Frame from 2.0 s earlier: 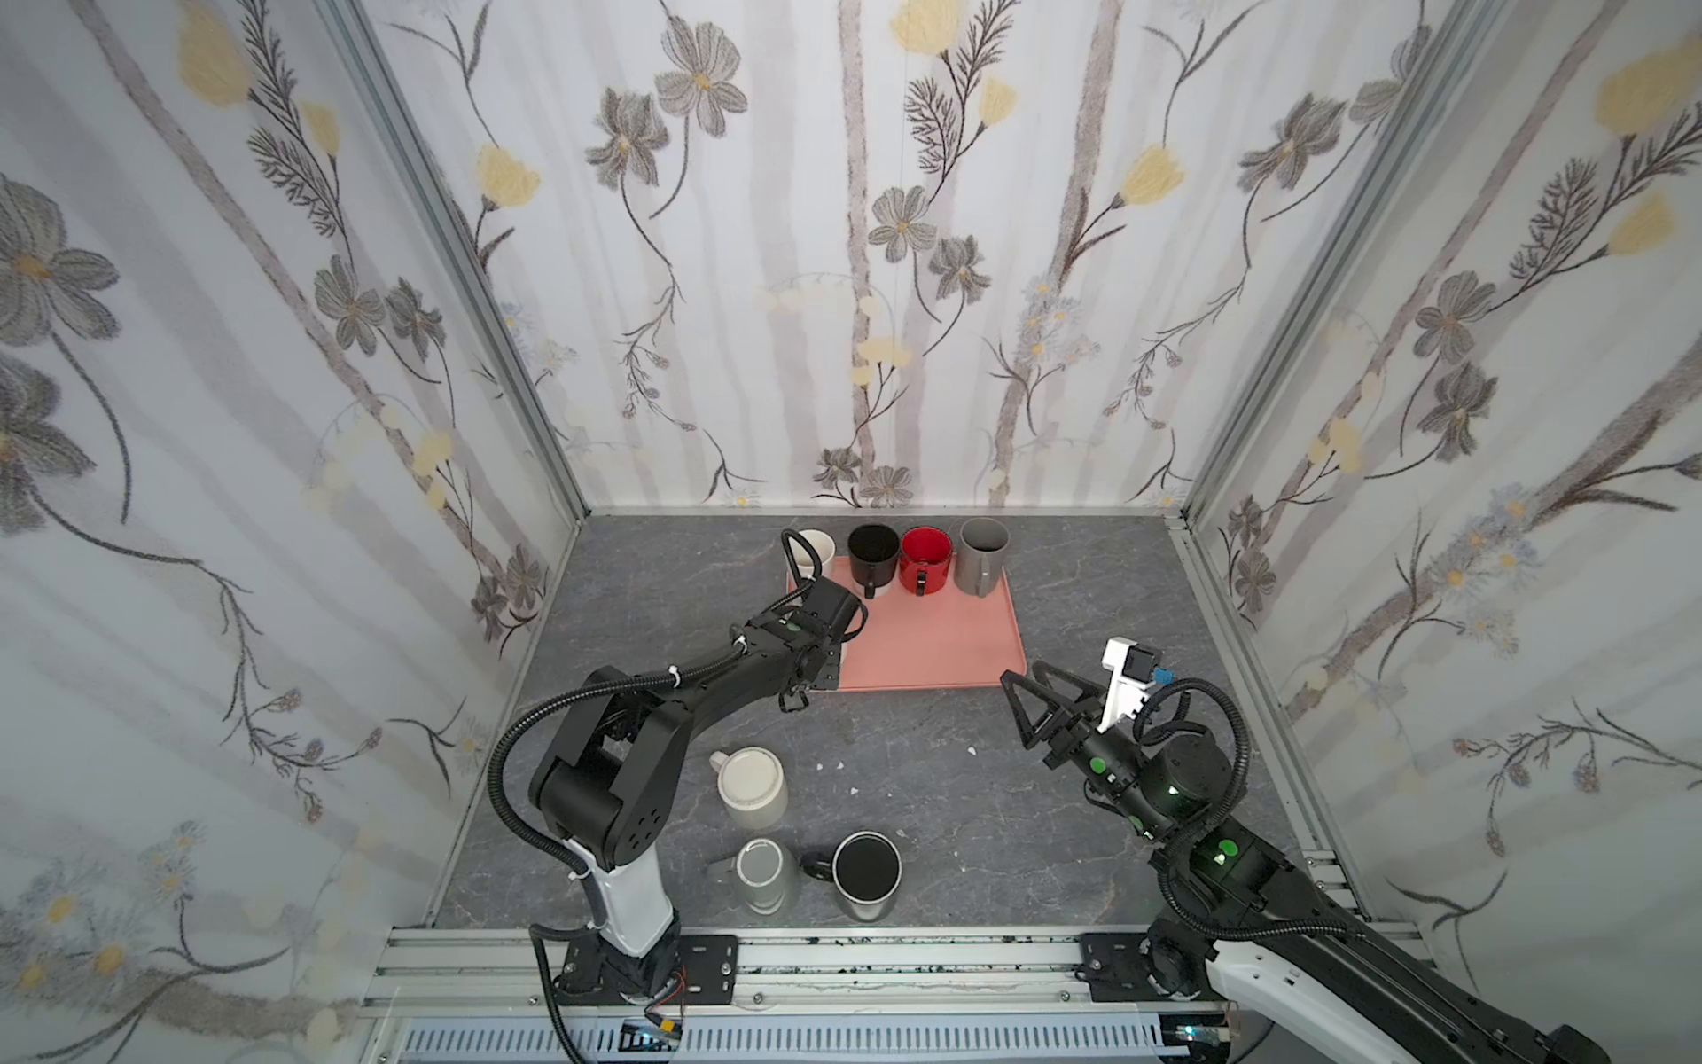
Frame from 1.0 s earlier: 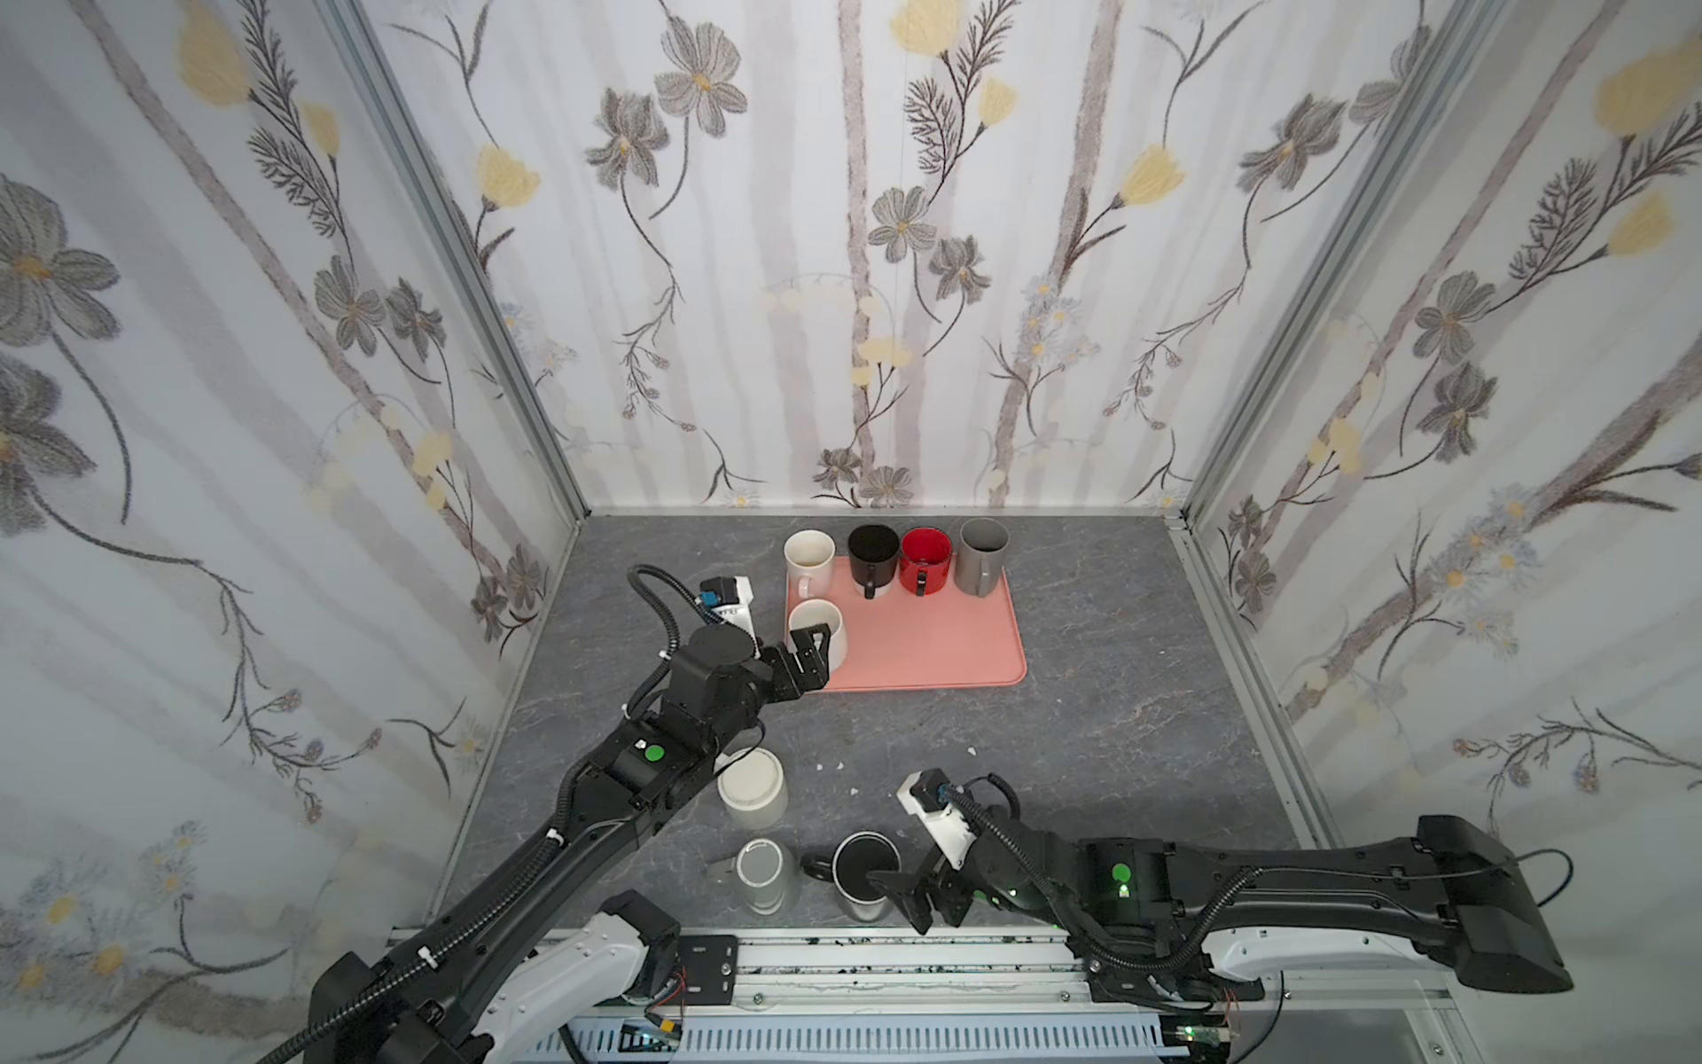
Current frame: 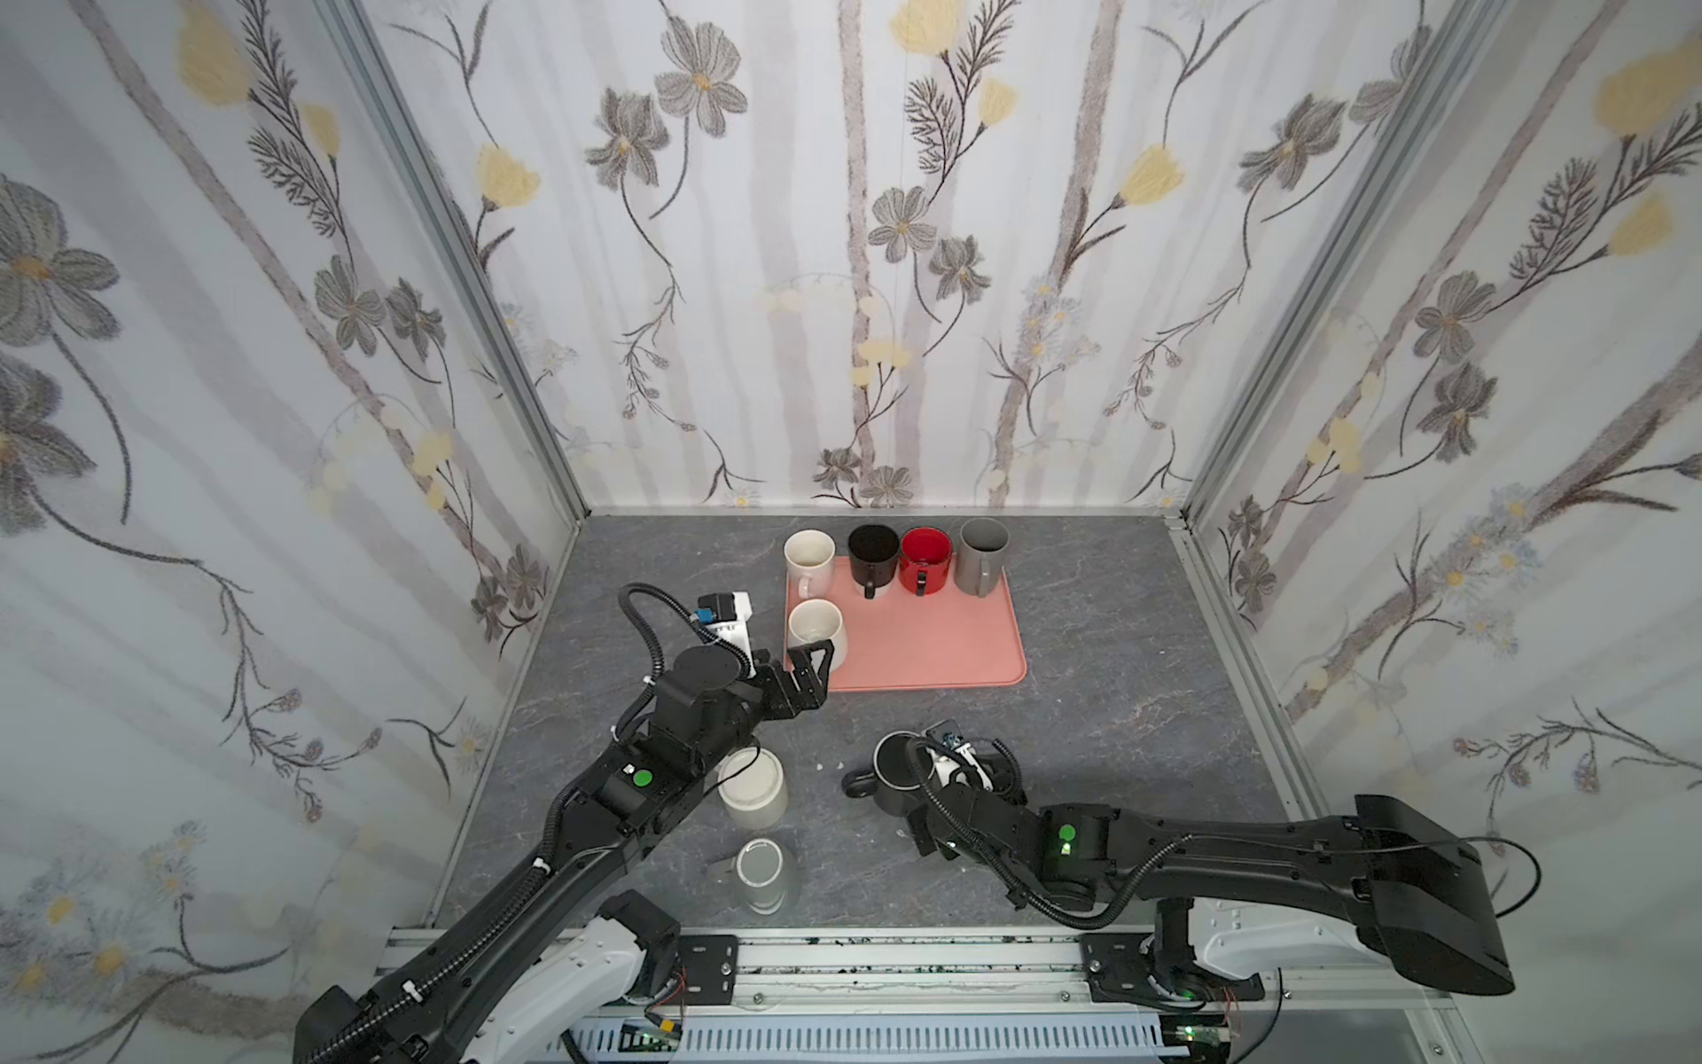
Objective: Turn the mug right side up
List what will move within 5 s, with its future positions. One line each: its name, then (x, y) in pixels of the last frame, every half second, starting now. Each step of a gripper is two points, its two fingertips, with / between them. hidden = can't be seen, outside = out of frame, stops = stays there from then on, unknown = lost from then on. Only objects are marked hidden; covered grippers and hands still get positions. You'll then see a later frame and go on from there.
black mug with white-ringed base: (899, 771) (902, 770) (905, 770) (912, 786) (910, 793) (910, 795) (912, 793) (915, 789) (917, 772) (920, 769) (921, 731)
left gripper: (830, 644)/(798, 649) (857, 704)/(839, 718) (884, 762)/(879, 783) (897, 782)/(896, 803) (887, 797)/(896, 813) (878, 806)/(896, 819) (881, 806)/(899, 816) (889, 805)/(905, 813) (904, 793)/(918, 798) (911, 788)/(922, 793) (907, 756)/(918, 762)
right gripper: (904, 811)/(923, 758) (930, 778)/(954, 755) (955, 747)/(984, 753) (963, 745)/(990, 753) (967, 745)/(993, 753) (968, 742)/(997, 750) (968, 742)/(997, 750) (968, 742)/(998, 750) (970, 740)/(1004, 746) (973, 739)/(1007, 745) (964, 730)/(993, 726)

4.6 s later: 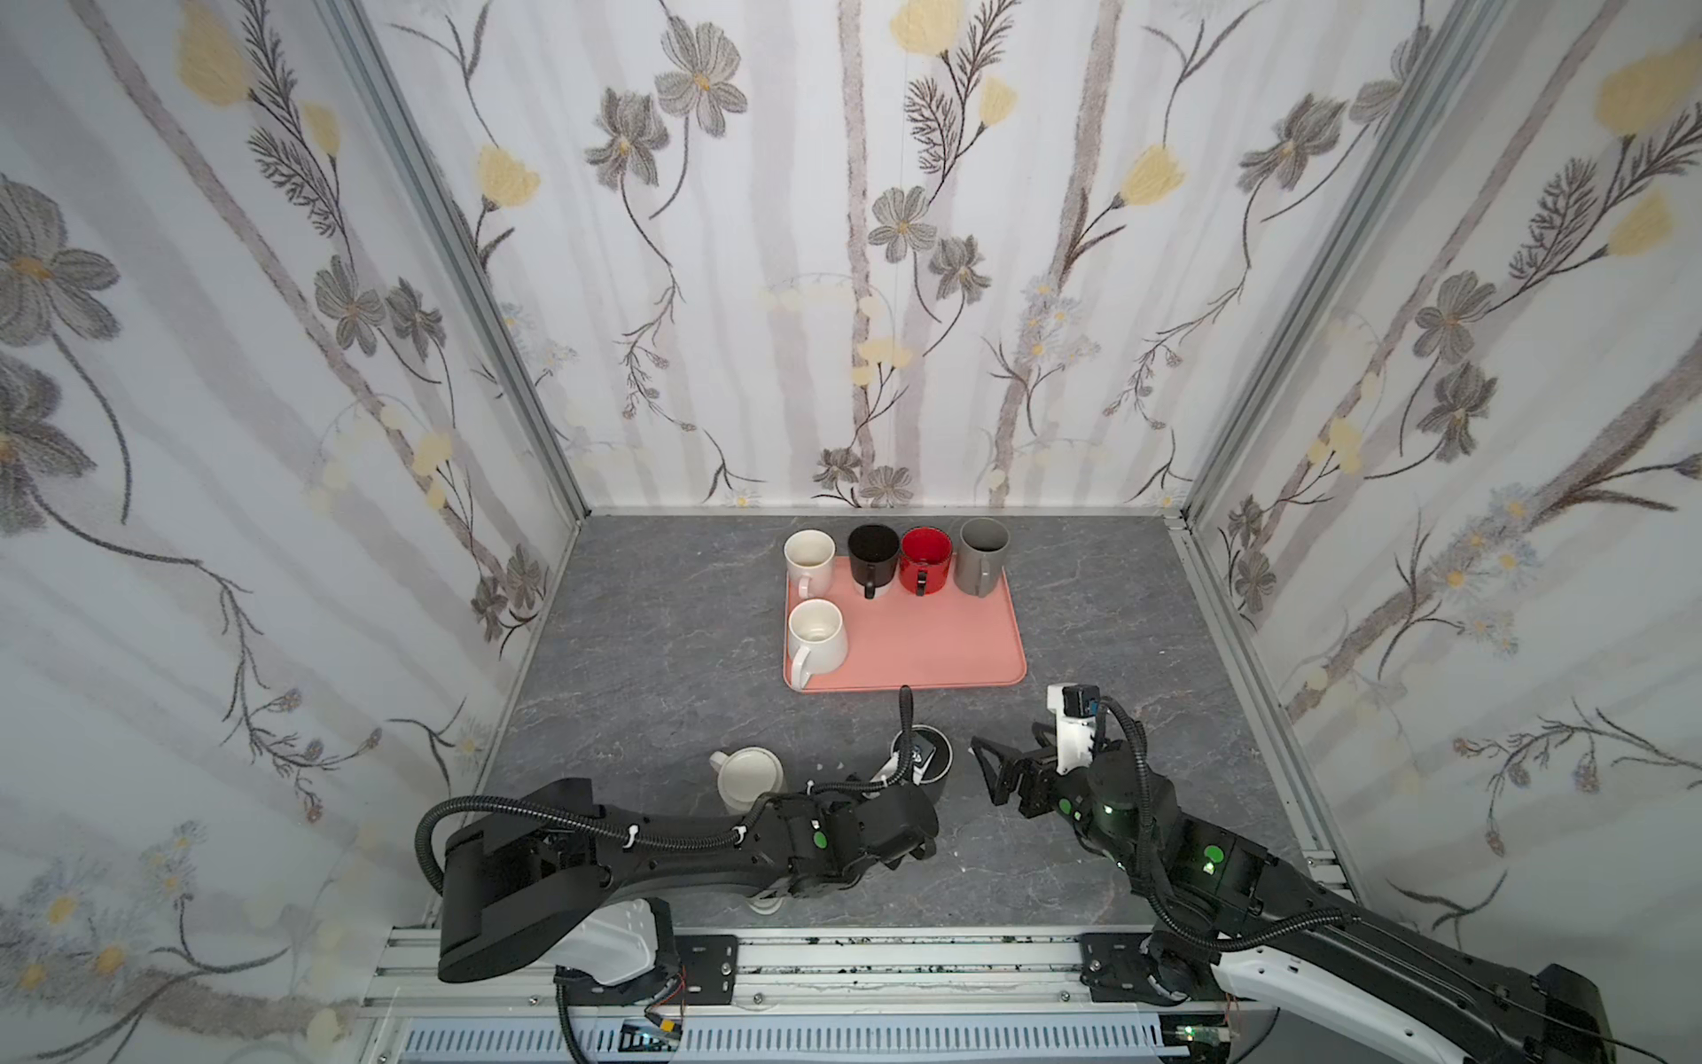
black mug with white-ringed base: (920, 769) (921, 722) (922, 675) (923, 628) (925, 628) (928, 628) (915, 593) (888, 646) stops
left gripper: (912, 787)/(923, 793) (906, 747)/(917, 754) (900, 708)/(910, 715) (894, 668)/(904, 676) (886, 662)/(903, 676) (878, 657)/(902, 676) (798, 649)/(846, 684) (739, 665)/(792, 692) (729, 670)/(782, 694) stops
right gripper: (973, 739)/(1008, 745) (962, 728)/(989, 721) (950, 716)/(971, 697) (939, 705)/(952, 673) (932, 693)/(943, 673) (925, 681)/(933, 673) (923, 638)/(931, 633) (899, 673)/(910, 665) (899, 676)/(910, 668) (894, 677)/(911, 668) (878, 688)/(901, 678)

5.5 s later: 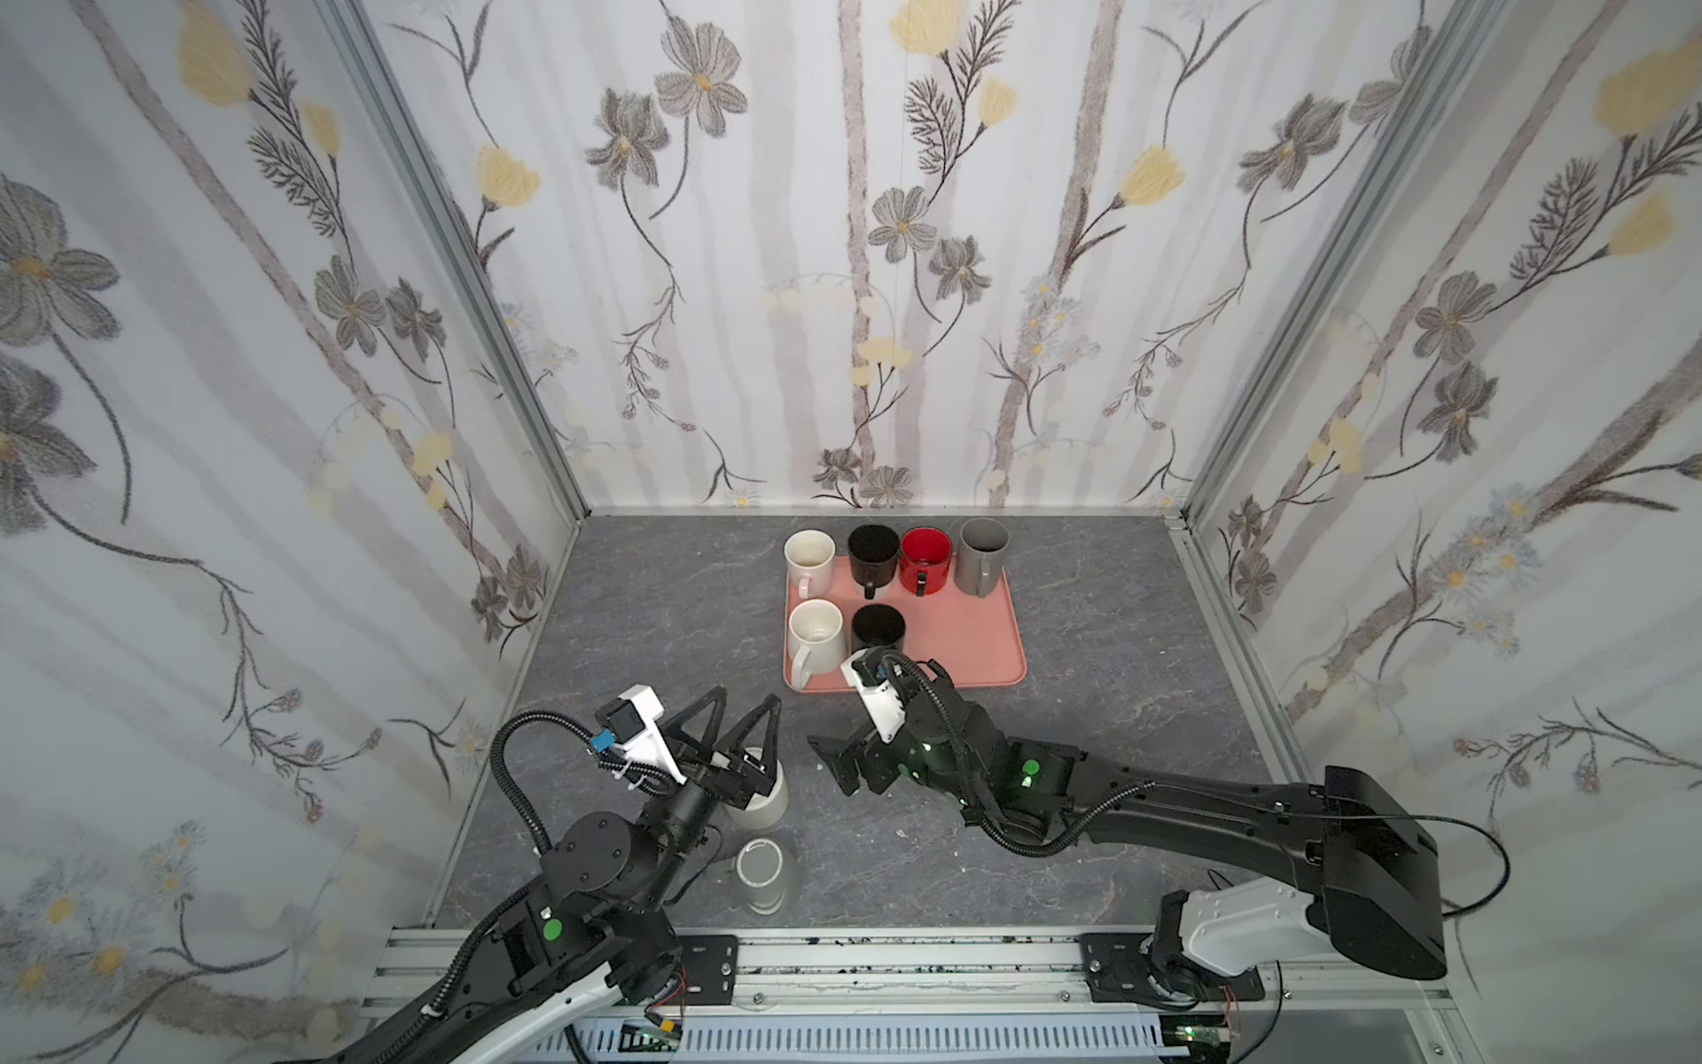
white mug with red interior: (753, 787) (753, 787) (753, 787) (763, 777) (854, 766) (907, 779) (939, 739) (939, 739) (949, 751) (958, 763) (963, 763)
left gripper: (721, 692)/(776, 700) (710, 694)/(763, 700) (686, 697)/(739, 700) (686, 697)/(737, 700) (718, 694)/(782, 697) (763, 694)/(830, 702) (856, 702)/(880, 702) (899, 708)/(907, 729) (907, 742)/(913, 761) (936, 766)/(945, 784) (956, 777)/(969, 789)
right gripper: (811, 739)/(846, 729) (758, 782)/(782, 747) (737, 806)/(747, 761) (747, 795)/(763, 753) (835, 785)/(859, 745) (894, 811)/(925, 763) (957, 766)/(979, 745) (963, 755)/(984, 747) (971, 751)/(992, 744) (983, 741)/(1005, 742) (992, 736)/(1014, 739)

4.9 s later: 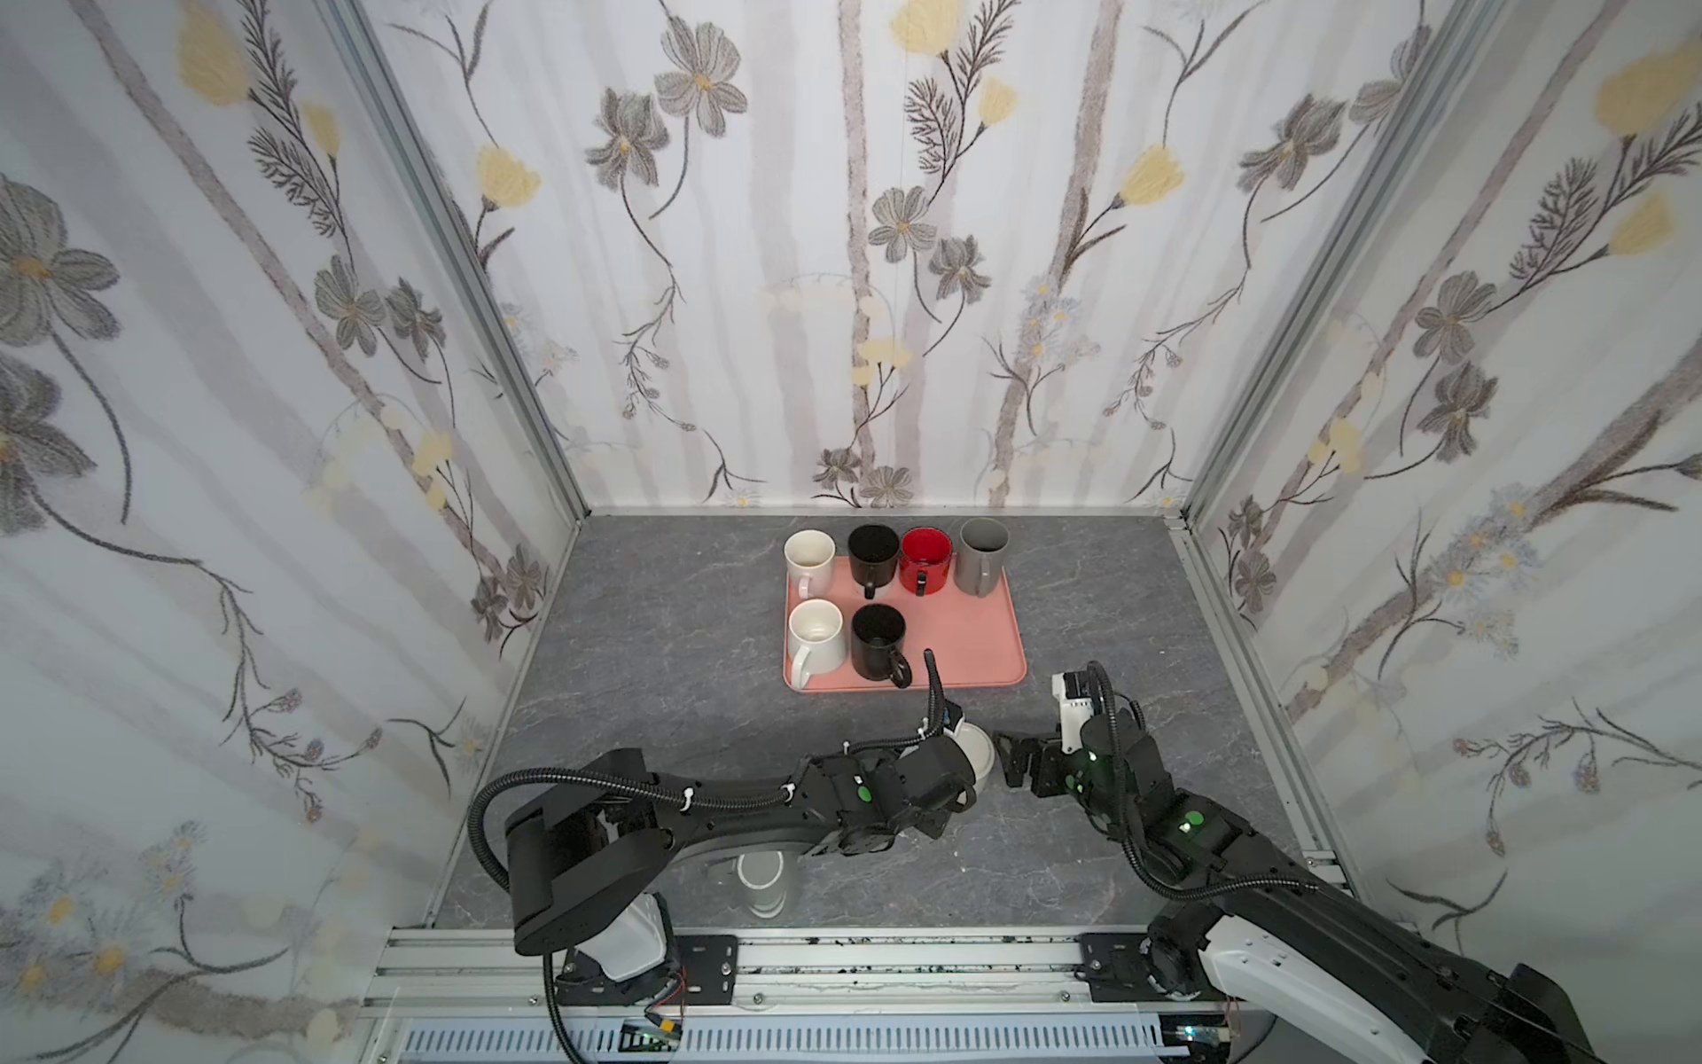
white mug with red interior: (963, 763) (962, 759) (955, 748) (941, 726) (925, 656) (913, 600) (920, 596) (936, 603) (960, 625) (952, 638) (941, 641)
left gripper: (955, 777)/(968, 790) (960, 778)/(971, 786) (956, 772)/(967, 778) (936, 755)/(947, 760) (911, 697)/(922, 704) (891, 650)/(902, 658) (890, 640)/(904, 652) (862, 629)/(892, 656) (795, 646)/(846, 665) (755, 665)/(808, 681) (750, 673)/(803, 686)
right gripper: (992, 737)/(1013, 739) (992, 734)/(1016, 739) (996, 730)/(1022, 735) (994, 721)/(1026, 723) (965, 709)/(983, 692) (937, 693)/(946, 663) (921, 663)/(933, 644) (932, 656)/(940, 649) (968, 665)/(976, 660) (960, 673)/(971, 668) (947, 676)/(957, 670)

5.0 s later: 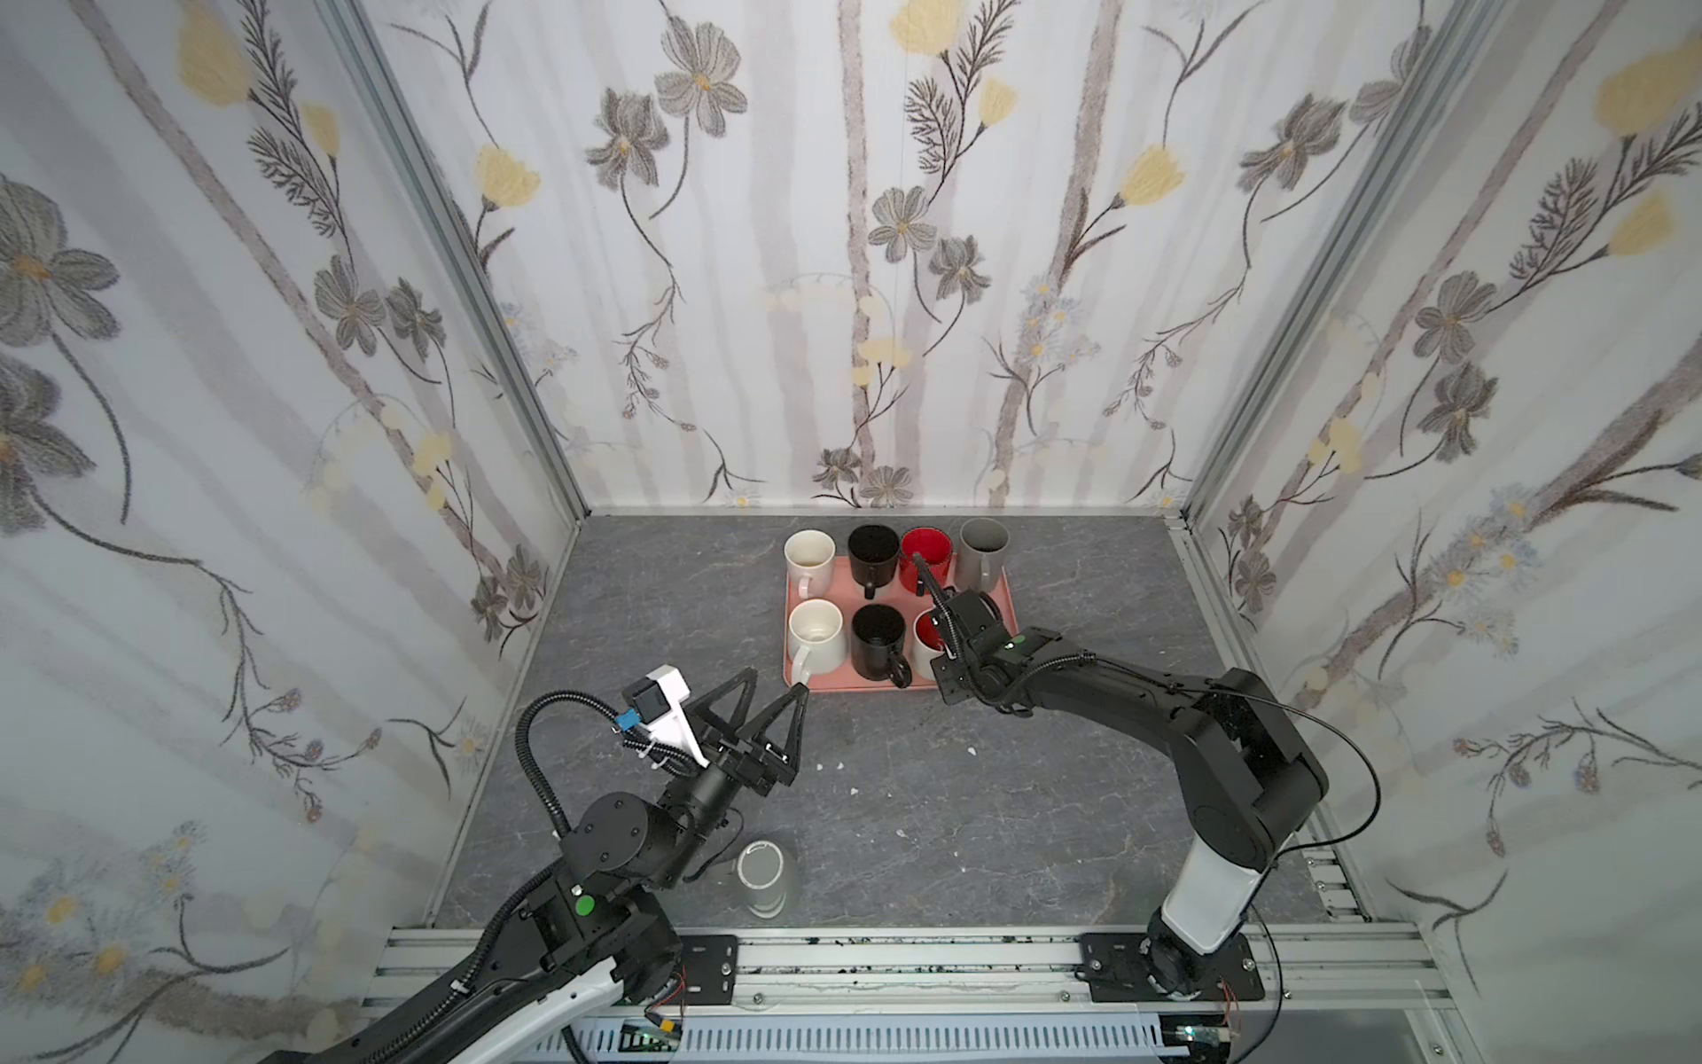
light gray mug: (761, 875) (761, 875) (761, 875) (759, 878) (776, 858) (802, 825) (809, 816) (816, 807) (851, 780) (894, 763) (897, 763)
left gripper: (750, 673)/(803, 686) (739, 675)/(791, 690) (704, 673)/(755, 684) (677, 677)/(725, 682) (671, 683)/(718, 687) (691, 691)/(734, 695) (730, 700)/(761, 697) (769, 709)/(789, 699) (787, 718)/(804, 705) (825, 737)/(846, 732) (864, 771)/(883, 787)
right gripper: (947, 676)/(957, 670) (906, 726)/(928, 713) (810, 846)/(841, 821) (745, 891)/(782, 853) (752, 884)/(787, 839) (789, 850)/(820, 807) (787, 832)/(823, 798) (785, 814)/(827, 789) (816, 782)/(859, 762) (873, 754)/(914, 742) (932, 724)/(974, 723)

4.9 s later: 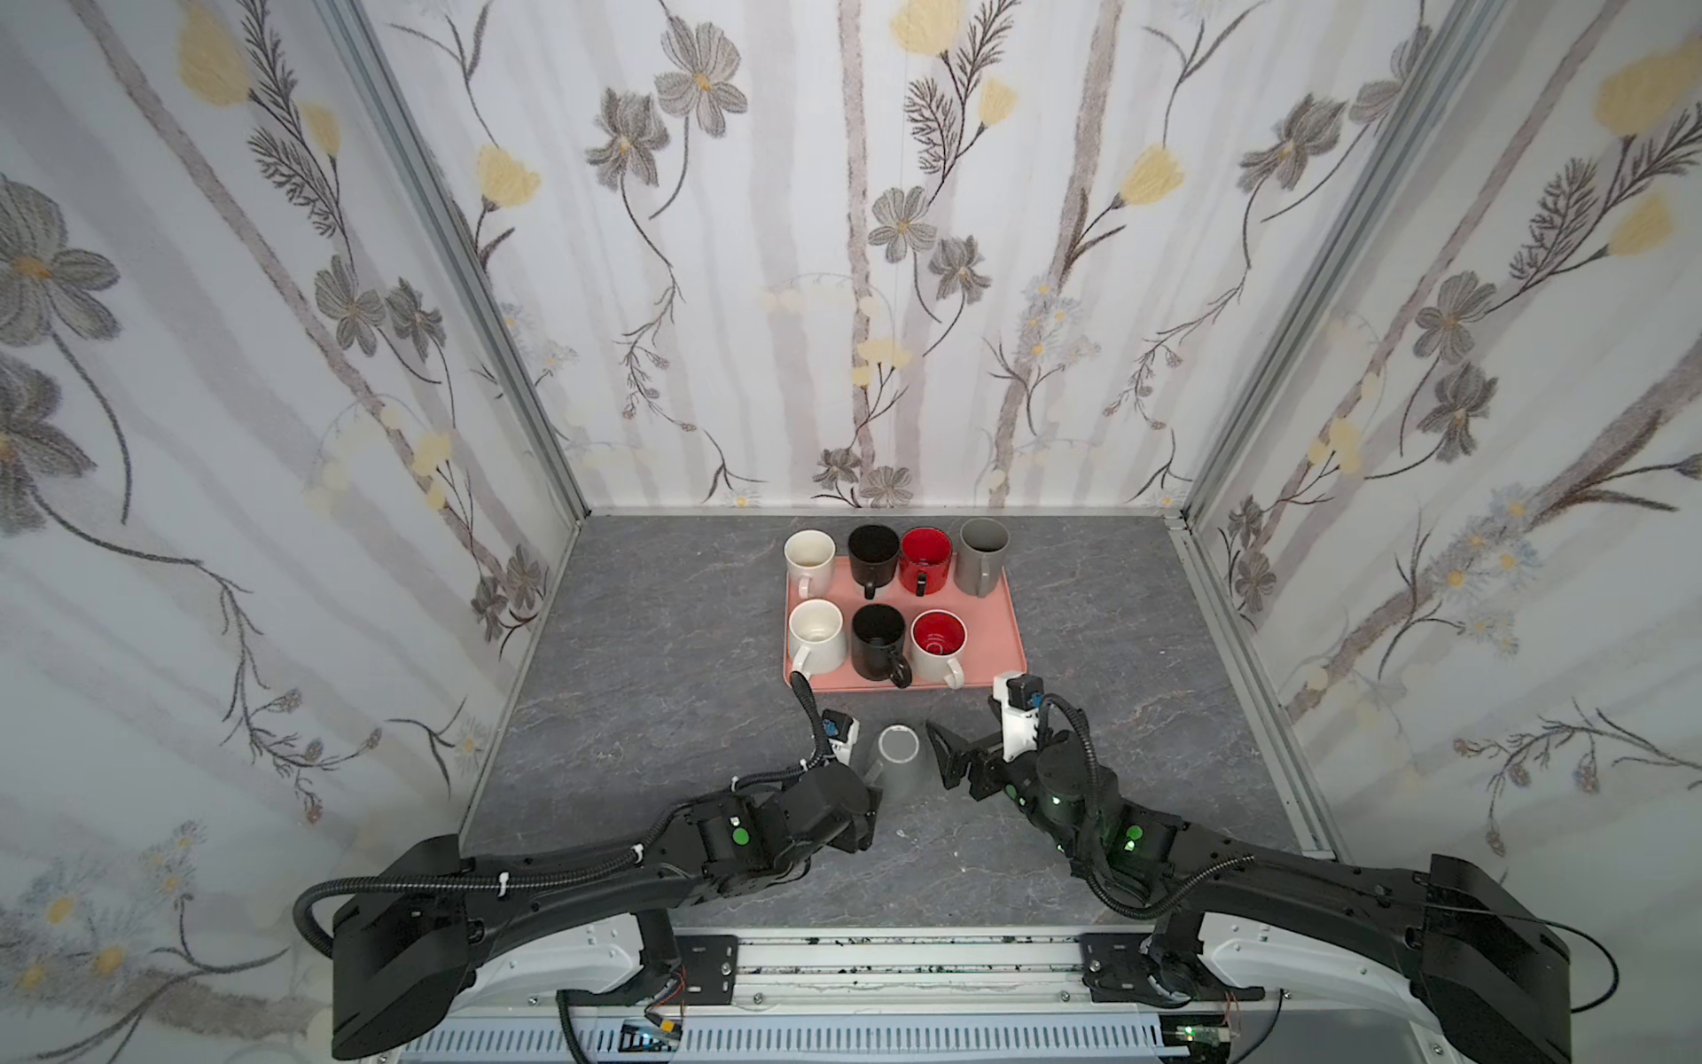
light gray mug: (896, 763) (899, 763) (901, 759) (902, 750) (910, 750) (915, 750) (925, 742) (909, 660) (912, 614) stops
left gripper: (862, 771)/(880, 787) (875, 771)/(896, 785) (884, 771)/(903, 782) (891, 769)/(907, 777) (899, 769)/(910, 774) (899, 769)/(910, 774) (899, 766)/(910, 771) (881, 692)/(892, 698) (884, 655)/(895, 660) stops
right gripper: (928, 726)/(965, 729) (947, 716)/(1008, 700) (951, 713)/(1015, 697) (957, 713)/(1018, 697) (960, 716)/(1021, 700) (957, 718)/(1018, 702) (960, 729)/(1018, 713) (944, 723)/(985, 703) (925, 710)/(944, 686) (911, 697)/(921, 672) (904, 684)/(913, 669)

